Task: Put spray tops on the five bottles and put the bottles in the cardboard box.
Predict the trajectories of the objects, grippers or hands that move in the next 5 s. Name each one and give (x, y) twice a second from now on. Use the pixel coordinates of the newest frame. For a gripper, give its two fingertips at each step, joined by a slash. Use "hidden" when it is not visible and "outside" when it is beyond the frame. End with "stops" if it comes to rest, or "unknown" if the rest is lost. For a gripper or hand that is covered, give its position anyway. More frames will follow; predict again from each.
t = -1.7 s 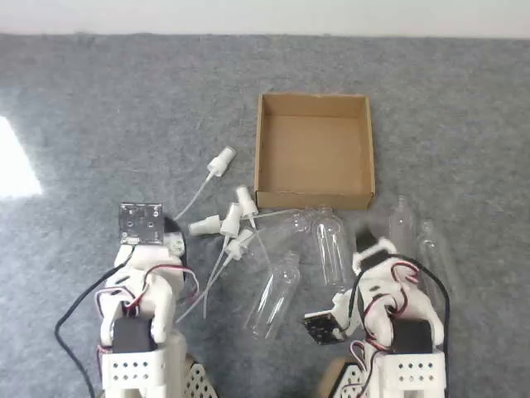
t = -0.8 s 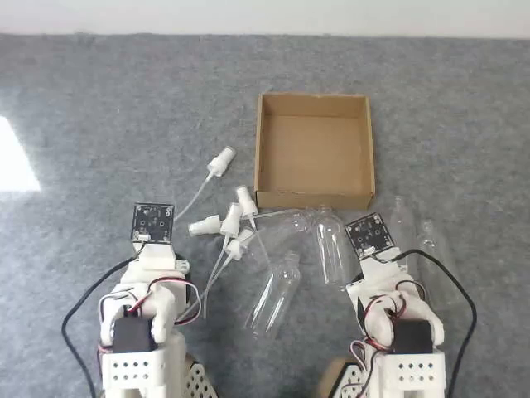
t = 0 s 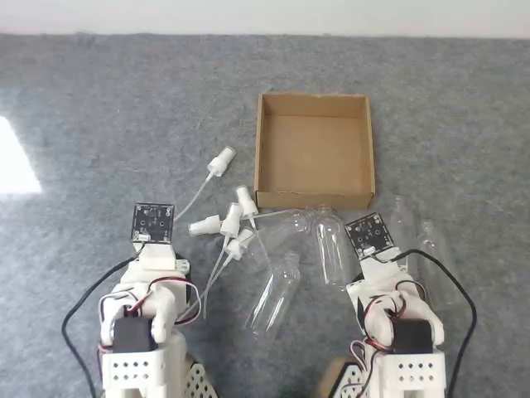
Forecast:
clear plastic bottle: (437, 264) (437, 264) (437, 264) (437, 264) (437, 264) (437, 264) hidden hidden hidden hidden (475, 274)
left gripper: (161, 261)/(167, 261) (161, 261)/(167, 261) (161, 261)/(167, 261) (161, 261)/(167, 261) (161, 261)/(167, 261) (161, 261)/(167, 261) (161, 258)/(167, 258) (161, 254)/(167, 254) (161, 254)/(167, 254) (160, 247)/(168, 247) (150, 219)/(160, 220)
right gripper: (371, 272)/(378, 269) (371, 272)/(378, 269) (371, 272)/(378, 269) (371, 272)/(378, 269) (371, 272)/(378, 269) (371, 272)/(378, 269) (379, 254)/(404, 247) (389, 232)/(436, 218) (418, 245)/(457, 235) (427, 254)/(465, 247) (447, 256)/(482, 249)

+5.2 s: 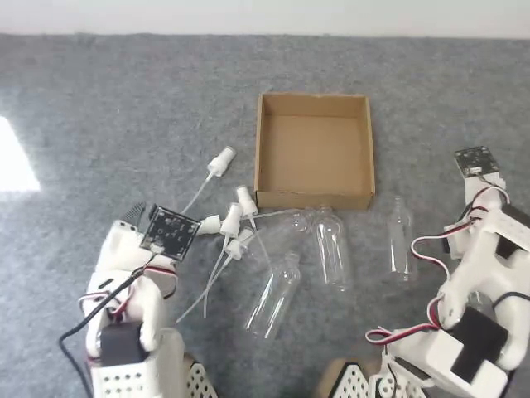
clear plastic bottle: (475, 274) (471, 272) (467, 270) stops
white spray top with tube: (206, 180) (206, 180) (206, 180) (218, 190) (218, 191) (216, 192) (212, 192) (199, 188) (181, 187) hidden hidden
left gripper: (143, 203)/(155, 206) (171, 178)/(190, 182) (199, 153)/(225, 158) (203, 152)/(228, 162) (207, 141)/(231, 150) (218, 157)/(241, 169) (224, 167)/(243, 179) (213, 164)/(228, 174) (192, 156)/(205, 164) (181, 196)/(194, 200) (179, 204)/(192, 207)
right gripper: (454, 257)/(489, 251) (449, 257)/(484, 251) (444, 258)/(479, 250) stops

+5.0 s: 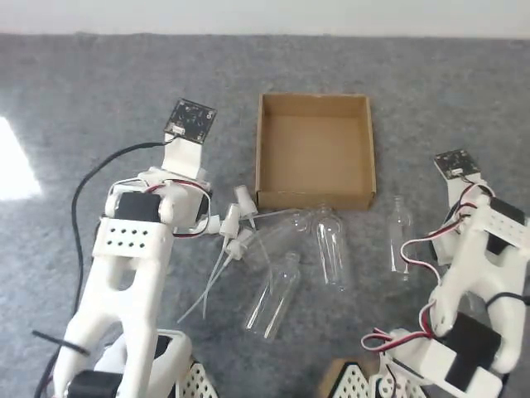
clear plastic bottle: (465, 274) (465, 270) hidden hidden (239, 220) (232, 219) (232, 219) (232, 219) (232, 219) (248, 210) (254, 214)
white spray top with tube: hidden hidden hidden (166, 120) (152, 111) (152, 112) (173, 123) (152, 106) (164, 118) (204, 153) (223, 176)
left gripper: (179, 204)/(192, 207) (179, 202)/(192, 205) (173, 171)/(189, 173) (146, 78)/(172, 73) (121, 66)/(150, 54) (120, 70)/(146, 57) (144, 81)/(169, 70) (117, 68)/(143, 55) (134, 78)/(158, 66) (180, 115)/(203, 107) (203, 142)/(228, 140)
right gripper: (444, 262)/(479, 255) (443, 262)/(478, 255) (416, 238)/(452, 229) (277, 183)/(313, 164) (210, 218)/(243, 192) (203, 223)/(239, 194) (201, 223)/(238, 194) (201, 223)/(238, 194) (201, 223)/(238, 194) (217, 214)/(253, 183) (223, 213)/(251, 180)

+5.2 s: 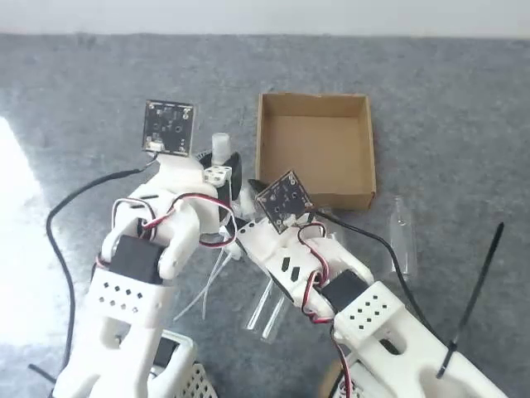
clear plastic bottle: (256, 216) (258, 212) (265, 189) (270, 178) (274, 156) (256, 135) (252, 151) (274, 129) (277, 115) (284, 118) (285, 118)
white spray top with tube: (230, 184) (232, 182) (248, 158) (260, 149) (265, 126) (247, 105) (245, 120) (270, 98) (277, 88) (284, 92) (284, 93)
left gripper: (211, 152)/(237, 152) (210, 149)/(238, 149) (209, 139)/(243, 142) (184, 128)/(234, 133) (182, 162)/(232, 170) (213, 181)/(267, 202) (207, 172)/(258, 194) (199, 169)/(242, 183) (171, 167)/(182, 168) stops
right gripper: (225, 212)/(249, 180) (229, 208)/(251, 173) (236, 188)/(266, 155) (241, 169)/(278, 147) (247, 148)/(285, 130) (230, 128)/(269, 110) (224, 142)/(265, 124) (245, 115)/(288, 101) (256, 102)/(295, 93) (265, 103)/(300, 95) (266, 102)/(301, 95)

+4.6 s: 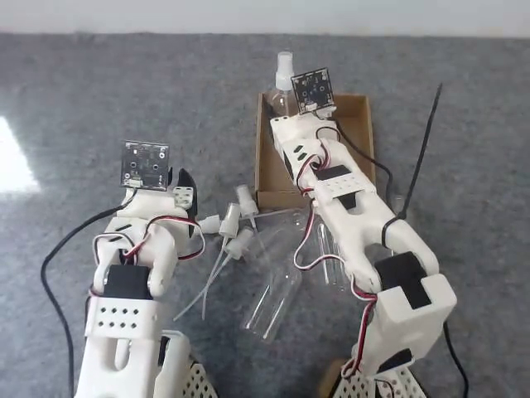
right gripper: (267, 103)/(301, 95) (266, 102)/(301, 95) (265, 101)/(301, 94) (266, 102)/(301, 95) (267, 104)/(302, 97) (268, 105)/(302, 99) (269, 110)/(304, 101) (269, 114)/(306, 103) (269, 117)/(313, 102) (265, 100)/(319, 82) (278, 96)/(334, 78)

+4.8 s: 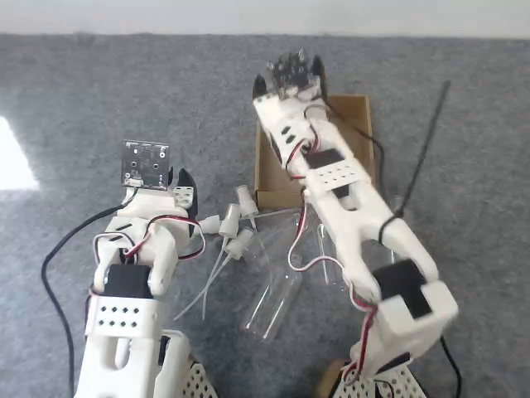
white spray top with tube: (234, 221) (234, 221) (234, 221) (234, 221) (234, 221) (234, 221) (234, 221) (233, 219) (220, 207) (192, 189) (180, 181)
white spray top with tube: (222, 250) (222, 250) (222, 250) (222, 250) (222, 250) (222, 250) (222, 250) (220, 251) (205, 246) (173, 218) (166, 224)
white spray top with tube: (221, 269) (221, 269) (221, 269) (221, 269) (221, 269) (221, 269) (221, 269) (221, 270) (220, 267) (210, 255) (209, 255)
white spray top with tube: (255, 228) (255, 228) (255, 228) (255, 228) (255, 228) (255, 228) (255, 228) (254, 227) (251, 220) (248, 217) (248, 217)
left gripper: (171, 167)/(182, 168) (171, 167)/(182, 168) (171, 167)/(182, 168) (172, 167)/(183, 168) (176, 167)/(185, 168) (177, 190)/(188, 192) (183, 216)/(196, 221) (212, 212)/(230, 219) (210, 202)/(225, 209) (183, 182)/(197, 187) (167, 183)/(182, 185)
right gripper: (259, 75)/(317, 56) (306, 128)/(359, 113) (353, 181)/(400, 170) (390, 226)/(431, 219) (385, 238)/(421, 236) (435, 256)/(469, 254) (452, 265)/(485, 261) stops

